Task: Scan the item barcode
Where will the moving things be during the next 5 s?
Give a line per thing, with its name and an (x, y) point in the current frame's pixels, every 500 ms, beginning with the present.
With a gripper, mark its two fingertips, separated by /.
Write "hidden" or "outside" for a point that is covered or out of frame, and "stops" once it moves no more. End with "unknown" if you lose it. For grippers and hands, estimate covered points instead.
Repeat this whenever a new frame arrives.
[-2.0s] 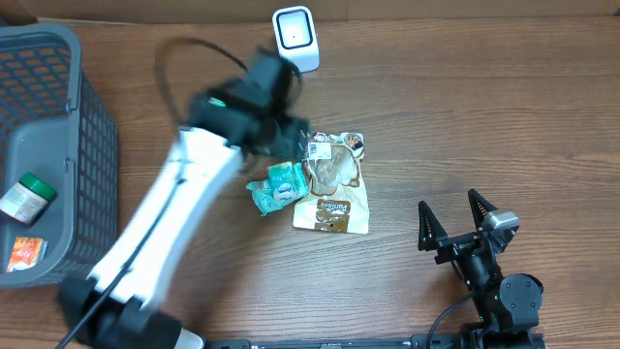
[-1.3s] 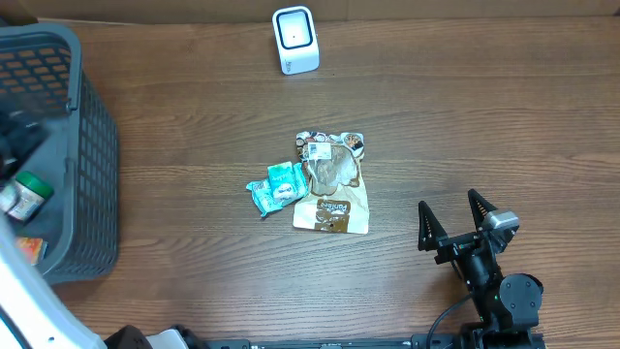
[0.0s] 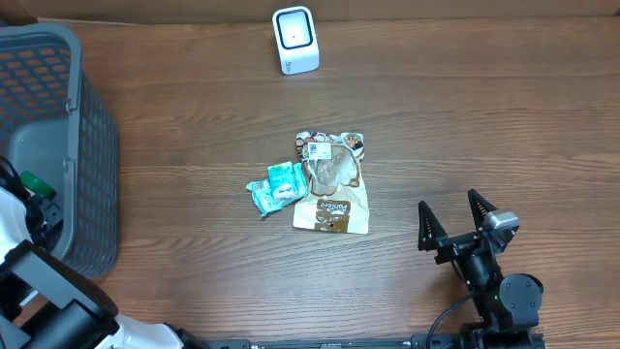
orange tissue pack: hidden hidden hidden hidden (38, 190) hidden hidden hidden (91, 181) stops
robot's left gripper: (31, 254)/(56, 231) (25, 260)/(51, 240) (24, 263)/(47, 245) (34, 260)/(34, 260) (47, 191)/(48, 191) (48, 95)/(48, 95) (133, 83)/(133, 83) outside/(6, 99) (19, 163)/(36, 146) (59, 181)/(74, 169) (88, 202)/(102, 191)

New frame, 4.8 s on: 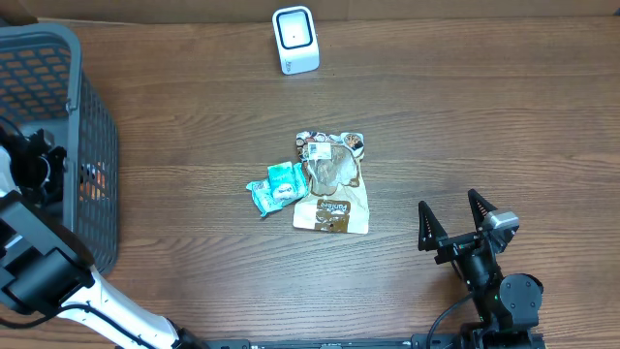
orange tissue pack: (91, 181) (93, 179) (46, 133) (192, 109) (309, 139) (314, 162) (313, 170) stops
robot's left gripper: (76, 194)/(91, 183) (99, 194)/(100, 194) (23, 135)/(23, 135) (168, 95)/(169, 95) (307, 155)/(307, 155) (299, 184)/(328, 179) (206, 116)/(252, 102) outside/(16, 120) outside outside/(39, 169) (7, 203)/(61, 187)

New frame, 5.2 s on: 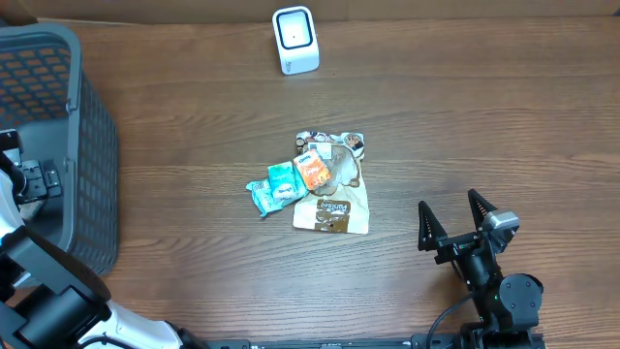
jar with green lid: (25, 197) (31, 197) (36, 197) (41, 198) (42, 196) (19, 135) (65, 75) (157, 93) (207, 137) (226, 140) (240, 134)
robot's left gripper: outside/(51, 189) (4, 199)/(58, 192) (22, 197)/(61, 192) (43, 207)/(72, 202) (45, 208)/(69, 201) (11, 146)/(33, 131) (32, 42)/(55, 30) (151, 94)/(181, 91) (202, 140)/(227, 139) (219, 147)/(243, 148) (231, 125)/(253, 128)

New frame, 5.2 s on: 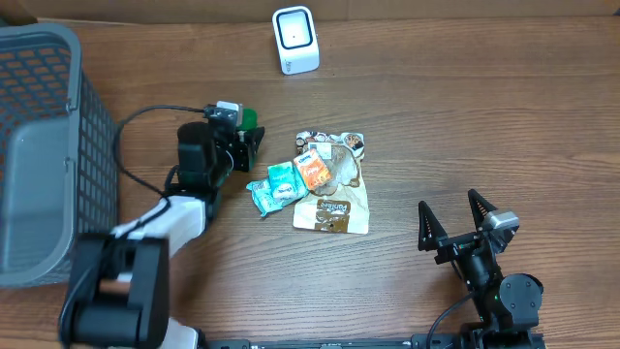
robot's left gripper: (236, 128)/(257, 132) (240, 124)/(260, 129) (241, 127)/(261, 131) (242, 128)/(261, 132) (242, 131)/(261, 135) (242, 137)/(261, 140) (242, 141)/(261, 144) (248, 143)/(268, 146) (248, 142)/(267, 145) (248, 125)/(268, 130) (233, 125)/(272, 133)

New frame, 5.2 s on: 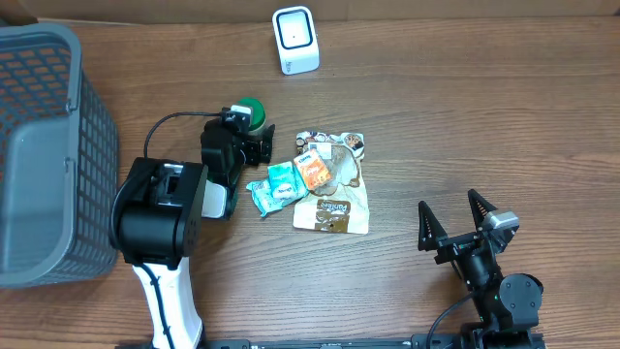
robot's left gripper: (232, 125)/(272, 133) (222, 124)/(265, 133) (199, 114)/(250, 119) (178, 165)/(233, 164) (110, 164)/(178, 150) (32, 196)/(100, 162) (28, 198)/(97, 163) stops
robot's right gripper: (422, 204)/(468, 191) (422, 204)/(468, 191) (422, 204)/(468, 191) (422, 204)/(468, 191) (422, 204)/(468, 191) (422, 204)/(468, 191) (422, 204)/(468, 191) (421, 204)/(466, 192) (403, 221)/(437, 197) (393, 193)/(423, 176) (308, 182)/(341, 168)

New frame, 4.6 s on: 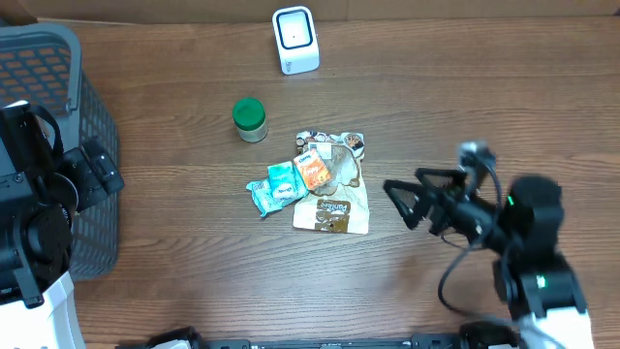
small teal tissue pack: (283, 181) (283, 181) (283, 181) hidden (283, 181) (280, 179) (272, 180) (263, 182) (254, 184) stops
teal wipes packet: (277, 191) (277, 191) (277, 191) (277, 191) (277, 191) (285, 197) stops
beige and brown snack pouch: (331, 183) (331, 183) (331, 183) (331, 183) (331, 183) (336, 181) (346, 180) (359, 180) (371, 179) (375, 178) (378, 177)
robot's right gripper: (384, 186)/(414, 171) (290, 186)/(322, 171) (266, 197)/(296, 187) (242, 188)/(261, 183) (249, 207)/(257, 206) (290, 195)/(298, 195) (305, 177)/(317, 177) (305, 169)/(321, 170) (347, 174)/(367, 178) (390, 163)/(419, 171) (407, 175)/(437, 183)

